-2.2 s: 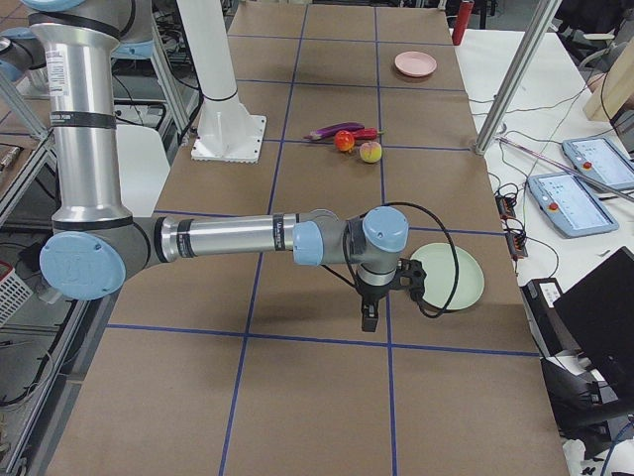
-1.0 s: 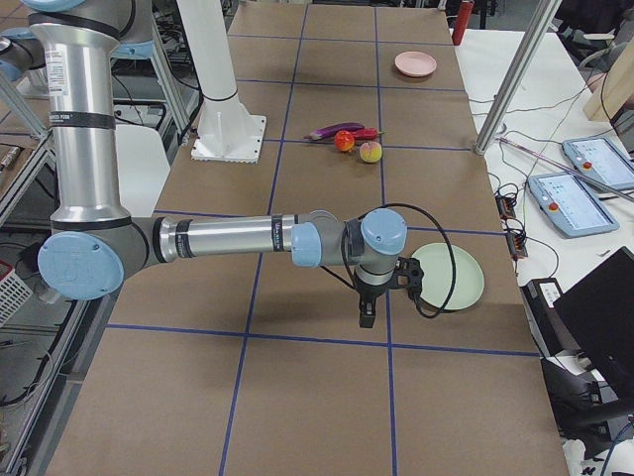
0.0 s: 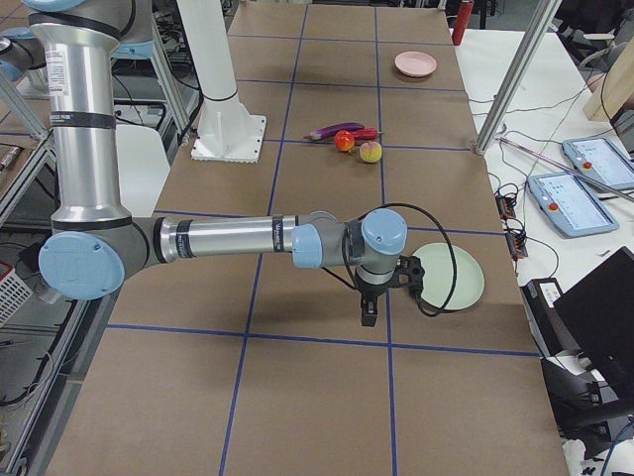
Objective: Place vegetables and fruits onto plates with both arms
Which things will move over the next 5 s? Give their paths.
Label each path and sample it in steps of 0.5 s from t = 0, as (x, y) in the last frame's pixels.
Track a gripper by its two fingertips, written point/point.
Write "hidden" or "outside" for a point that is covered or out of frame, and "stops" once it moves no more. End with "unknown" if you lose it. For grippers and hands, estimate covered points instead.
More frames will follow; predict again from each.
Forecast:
purple eggplant: (336, 130) (336, 130) (336, 130) (336, 130) (336, 130) (336, 130) (336, 130) (337, 127) (339, 121) (341, 116) (349, 94)
robot's left gripper: outside (354, 6)/(355, 11) (356, 32)/(360, 35) (349, 71)/(355, 78) (350, 99)/(355, 109) (345, 112)/(349, 124) (335, 118)/(338, 130) (331, 122)/(334, 133) (331, 124)/(334, 135) (334, 126)/(335, 132) (339, 88)/(340, 93)
robot's right gripper: (365, 287)/(366, 320) (368, 283)/(370, 316) (367, 274)/(372, 306) (369, 258)/(378, 287) (374, 244)/(383, 272) stops

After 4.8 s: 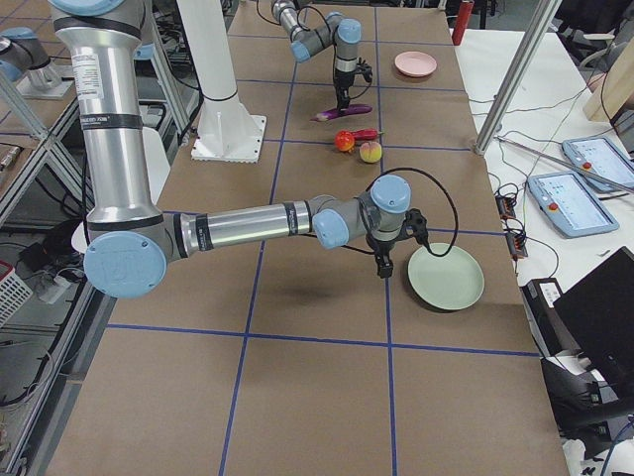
purple eggplant: (343, 112) (357, 68) (372, 24) (392, 34) (412, 47) (414, 51) (413, 54) stops
robot's left gripper: (338, 109)/(340, 114) (345, 57)/(345, 62) (370, 20)/(369, 25) (400, 24)/(400, 28) (411, 45)/(411, 49) (410, 55)/(410, 59) (413, 54)/(414, 60) (416, 50)/(420, 60) (389, 81)/(398, 91) (360, 113)/(369, 126) (359, 124)/(367, 138)
robot's right gripper: (373, 244)/(381, 272) (377, 238)/(385, 266) (379, 225)/(388, 251) (379, 220)/(389, 246) (377, 218)/(386, 244) (377, 216)/(387, 242) (377, 215)/(387, 240) (384, 202)/(393, 227) (390, 173)/(396, 197) (387, 163)/(392, 187) (386, 162)/(391, 186)

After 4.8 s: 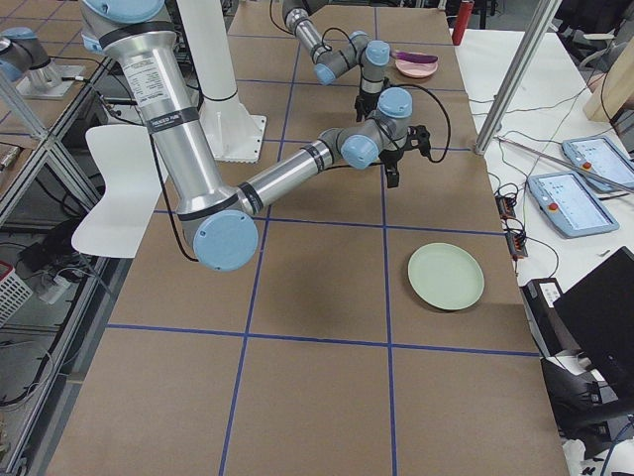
red chili pepper: hidden hidden hidden hidden hidden hidden (422, 43) (420, 55) (419, 64) (420, 68) (420, 69)
robot's left gripper: (358, 122)/(367, 135) (358, 127)/(366, 140) (356, 133)/(361, 142) (374, 121)/(377, 124) (397, 79)/(399, 82) (415, 47)/(416, 50) (418, 41)/(420, 44) (417, 51)/(418, 55) (415, 57)/(416, 61) (414, 56)/(415, 63) (413, 53)/(415, 66)
robot's right gripper: (386, 162)/(391, 186) (386, 162)/(391, 186) (385, 162)/(390, 186) (384, 162)/(389, 185) (382, 151)/(384, 172) (382, 138)/(382, 158) (380, 136)/(379, 154) (376, 138)/(376, 155) stops

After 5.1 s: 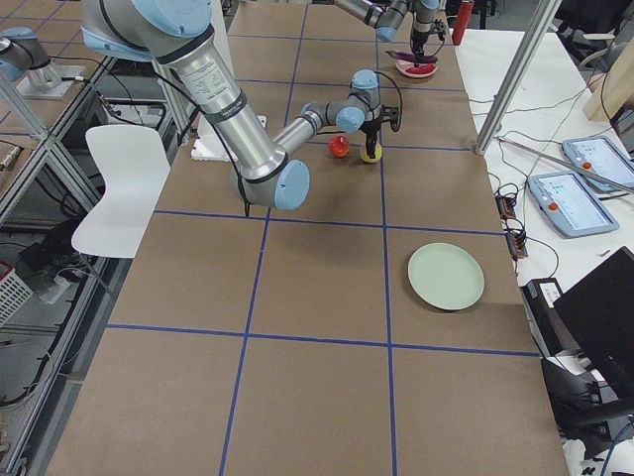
yellow-pink peach: (371, 152) (373, 149) (381, 152) (401, 167) (417, 188) (423, 232) (426, 268) stops
robot's left gripper: (413, 53)/(415, 66) (413, 53)/(415, 67) (416, 56)/(419, 69) (411, 60)/(415, 71) (398, 53)/(401, 63) (373, 39)/(375, 48) (364, 33)/(366, 42) stops
robot's right gripper: (375, 141)/(373, 158) (373, 144)/(372, 158) (384, 137)/(382, 152) (410, 150)/(408, 168) (424, 193)/(426, 214) (432, 242)/(436, 263) (428, 256)/(432, 277) (422, 253)/(427, 275) (431, 231)/(435, 254) (414, 176)/(415, 197) (373, 138)/(371, 156)

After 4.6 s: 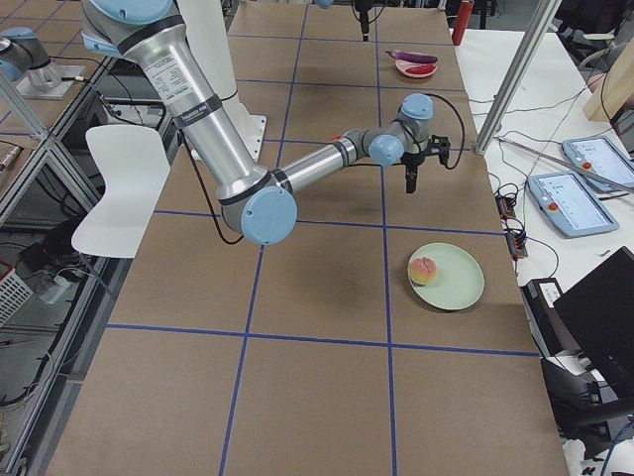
red pomegranate: (339, 147) (339, 147) (339, 147) (345, 144) (354, 139) (364, 133) (393, 154) (434, 198) (442, 232) (450, 264) (450, 265)
robot's right gripper: (403, 165)/(403, 186) (365, 131)/(363, 149) (346, 129)/(345, 146) (340, 135)/(339, 151) (340, 138)/(339, 152) (350, 129)/(348, 143) (395, 136)/(393, 152) (437, 193)/(437, 210) (450, 240)/(451, 258) (451, 253)/(452, 272) (453, 248)/(455, 270)

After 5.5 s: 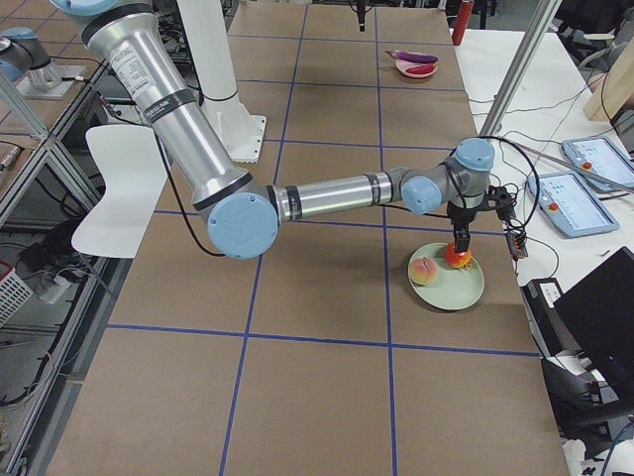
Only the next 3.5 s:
robot's left gripper: (362, 23)/(362, 31) outside/(351, 8) outside stops
robot's right gripper: (454, 227)/(457, 253) (398, 228)/(399, 258) (363, 241)/(362, 274) (347, 250)/(347, 284) (345, 252)/(345, 285) (344, 255)/(345, 289) (345, 261)/(351, 295) (344, 267)/(351, 301)

